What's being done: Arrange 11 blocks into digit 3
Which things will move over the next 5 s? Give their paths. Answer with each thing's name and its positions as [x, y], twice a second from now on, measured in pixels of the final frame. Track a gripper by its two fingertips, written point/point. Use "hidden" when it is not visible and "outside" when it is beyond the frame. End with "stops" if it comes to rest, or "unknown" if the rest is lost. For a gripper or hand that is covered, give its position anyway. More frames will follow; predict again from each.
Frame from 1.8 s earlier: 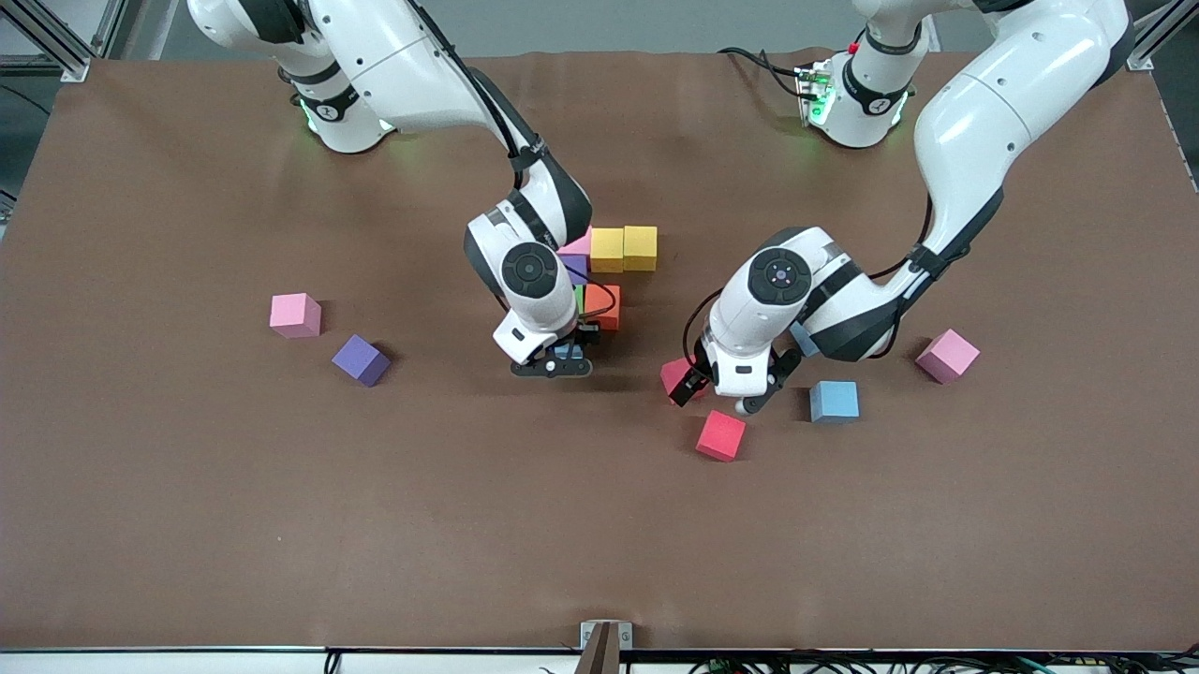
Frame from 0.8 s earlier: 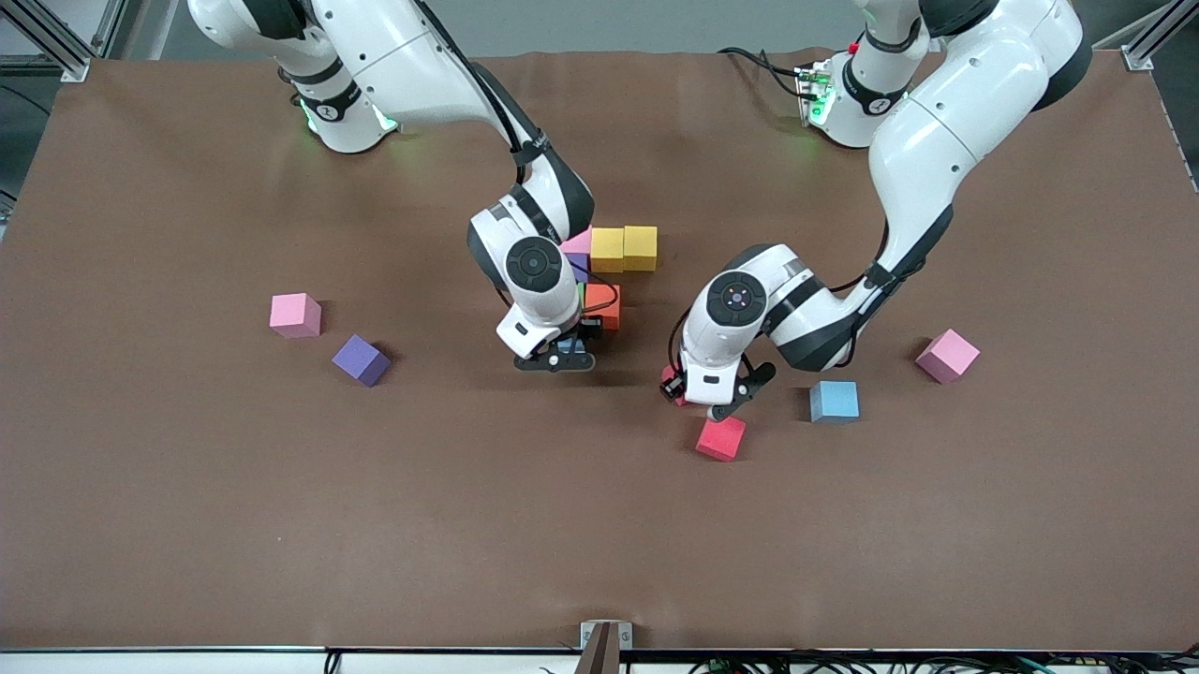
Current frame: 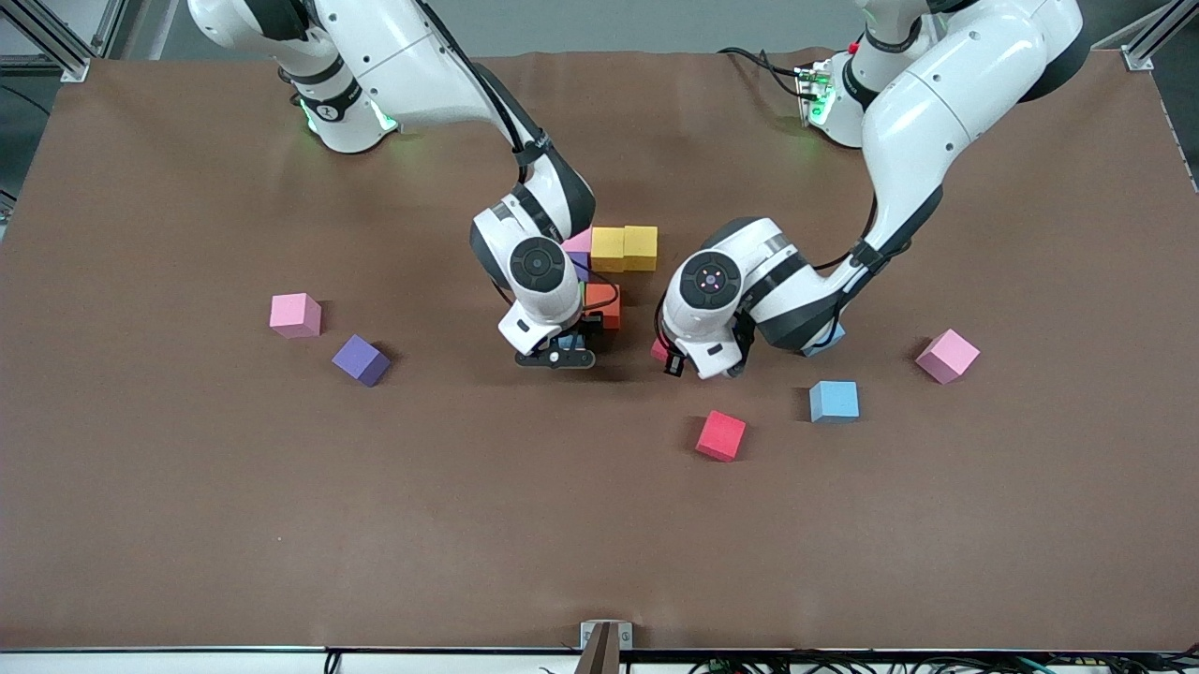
red block: [673, 348] [665, 329] [658, 317] [648, 311] [641, 309] stops
purple block: [362, 359] [362, 359] hidden [362, 359] [362, 359] [362, 359] [363, 361] [368, 366] [381, 376] [453, 380] [520, 382]
robot's left gripper: [673, 361]/[681, 332] [671, 344]/[669, 313] [664, 327]/[659, 298] [650, 324]/[647, 295] [648, 325]/[646, 296] [644, 327]/[641, 298] [646, 325]/[642, 297] [642, 321]/[639, 293] [643, 326]/[639, 288] [648, 334]/[642, 289] [657, 328]/[651, 279]
robot's right gripper: [547, 334]/[585, 334] [527, 335]/[578, 337] [411, 347]/[467, 333] [322, 373]/[367, 338] [323, 370]/[356, 330] [331, 370]/[364, 331] [338, 374]/[370, 336] [346, 371]/[373, 339] [359, 383]/[385, 360] [437, 390]/[469, 379] [503, 379]/[535, 377]

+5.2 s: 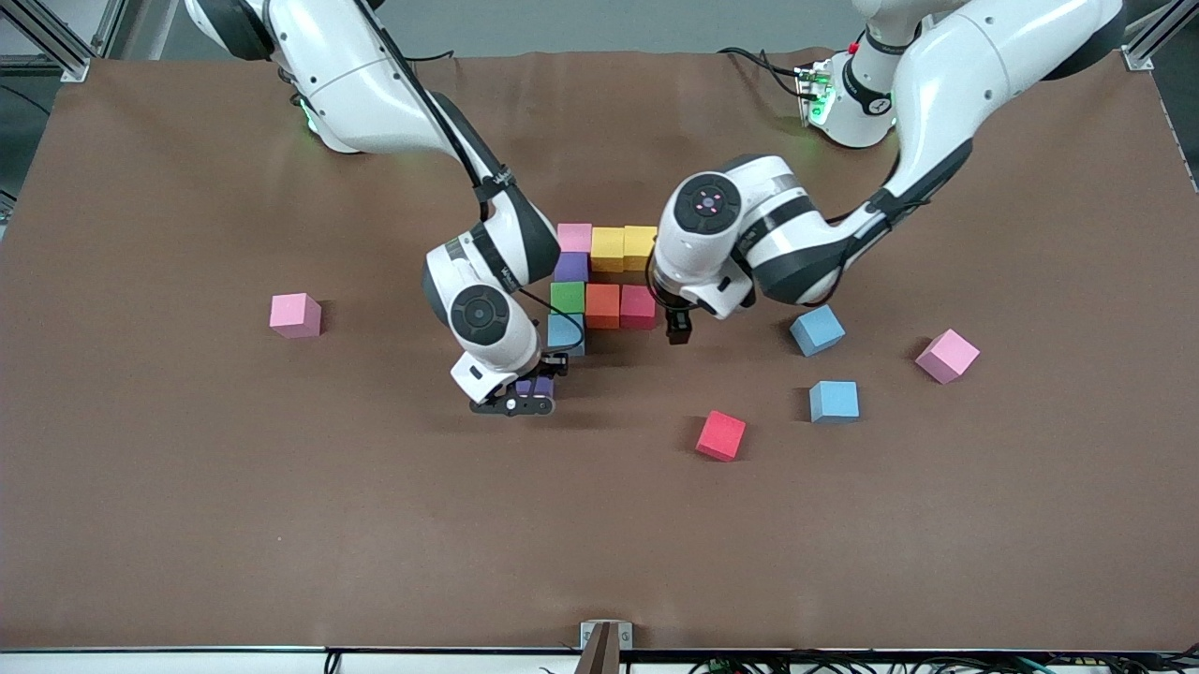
purple block: [536, 378] [551, 375] [560, 371] stops
red block: [719, 436] [719, 436] [719, 436] [719, 436] [719, 436] [719, 436] [719, 436] [703, 427] [652, 400] [618, 373] [607, 364]
robot's left gripper: [672, 333]/[666, 283] [722, 393]/[722, 340] [741, 420]/[760, 372] [731, 430]/[754, 384] [730, 443]/[751, 397] [732, 458]/[751, 412] [721, 456]/[740, 413] [711, 446]/[721, 416] [655, 416]/[657, 384] [613, 381]/[613, 351] [614, 381]/[614, 351]
robot's right gripper: [519, 373]/[550, 373] [539, 366]/[569, 369] [547, 362]/[577, 365] [552, 358]/[582, 361] [543, 356]/[590, 361] [521, 343]/[576, 349] [380, 272]/[446, 277] [278, 208]/[347, 214] [163, 203]/[232, 203] [74, 205]/[146, 204] [18, 201]/[97, 201]

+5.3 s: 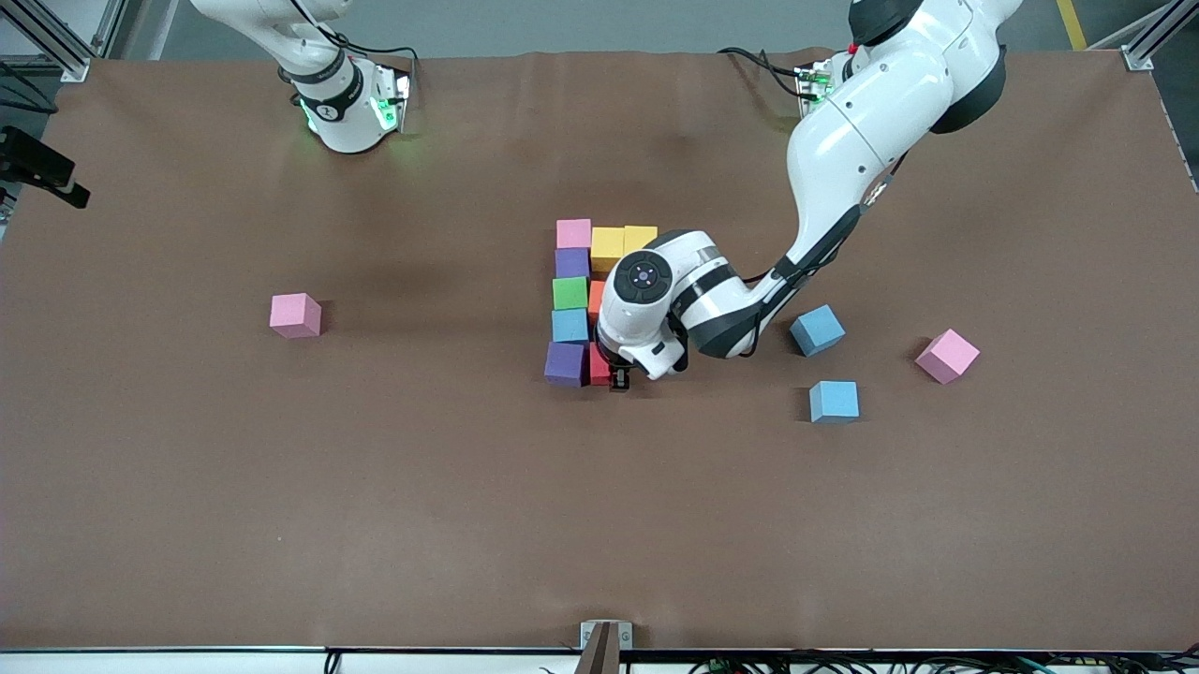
robot's left gripper: [614, 380]/[614, 350] [612, 377]/[613, 348] [614, 381]/[615, 340] [612, 385]/[613, 339] [618, 380]/[620, 330] [698, 421]/[704, 367] [765, 428]/[782, 378] [828, 405]/[857, 364] [843, 396]/[887, 373] [813, 393]/[860, 382] [808, 394]/[855, 387]
robot's right gripper: [5, 199]/[84, 201] outside/[68, 203] outside/[68, 225] stops

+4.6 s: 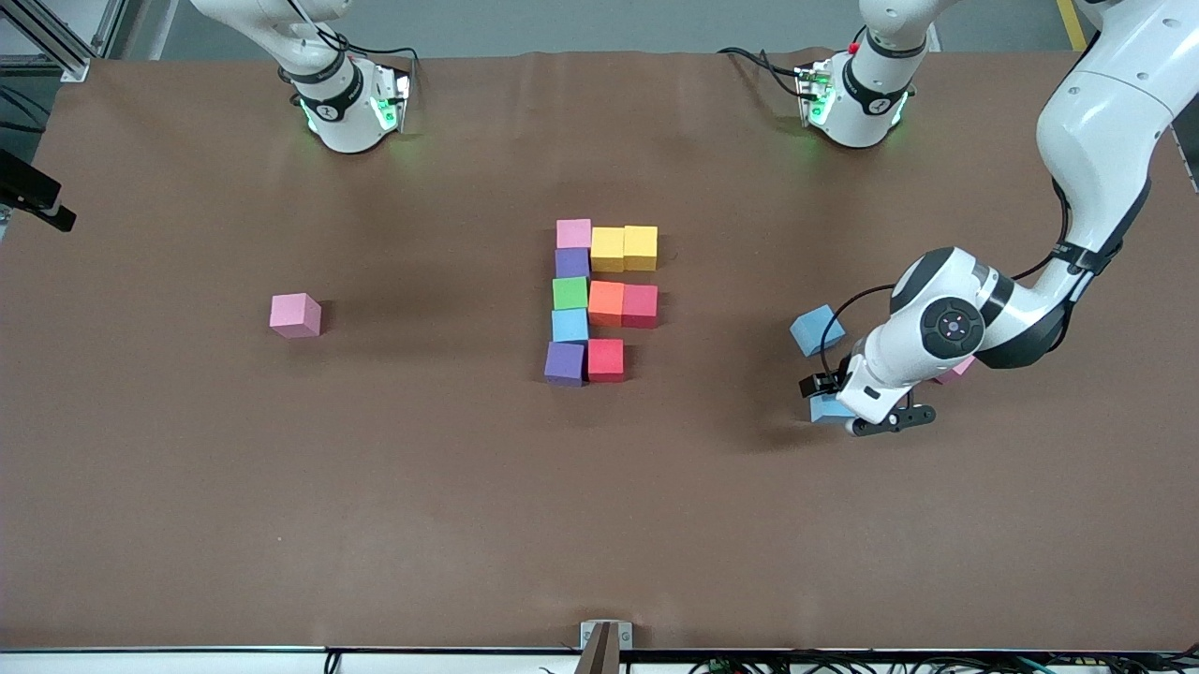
light blue block: [834, 401] [834, 402] [834, 403] [832, 404] [772, 395] [712, 385] [683, 370] [658, 356] [656, 356] [651, 358] [644, 358]
robot's left gripper: [811, 393]/[858, 383] [810, 395]/[858, 389] [817, 406]/[865, 400] [815, 411]/[853, 406] [773, 411]/[798, 400] [707, 396]/[726, 377] [673, 376]/[681, 349] [660, 369]/[662, 342] [658, 370]/[659, 344] [654, 368]/[652, 342] [647, 368]/[645, 342]

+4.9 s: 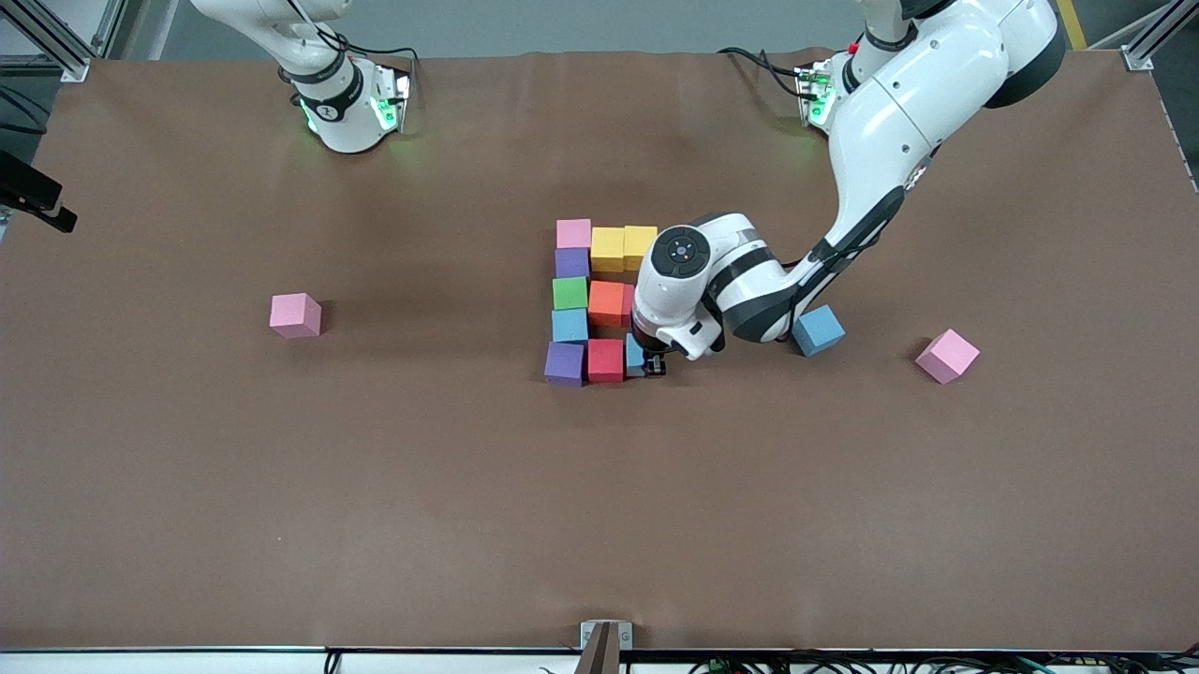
robot's left gripper: [648, 368]/[645, 342] [646, 369]/[644, 343] [645, 371]/[644, 345] [646, 373]/[644, 344] [647, 395]/[642, 347] [679, 375]/[683, 321] [770, 384]/[802, 334] [859, 375]/[916, 341] [986, 330]/[1065, 305] [985, 292]/[1065, 273] [1025, 215]/[1110, 201]

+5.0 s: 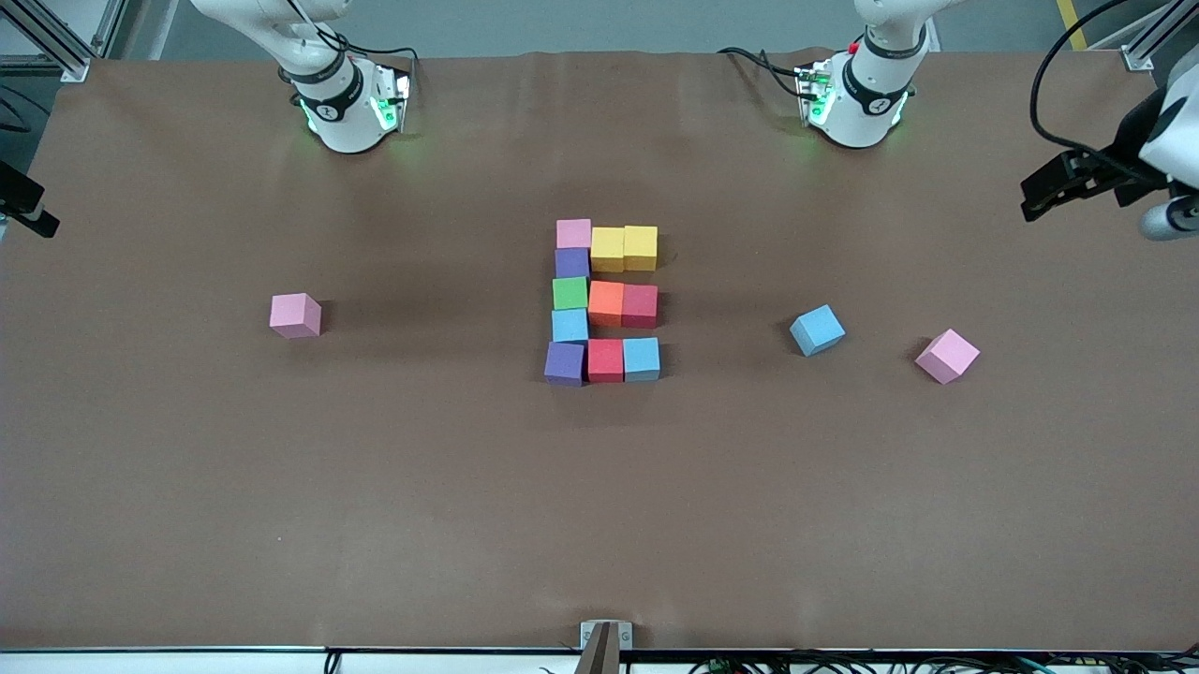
robot's left gripper: [1025, 215]/[1110, 201] [1002, 179]/[1085, 168] [995, 170]/[1078, 160] [985, 173]/[1068, 165] stops

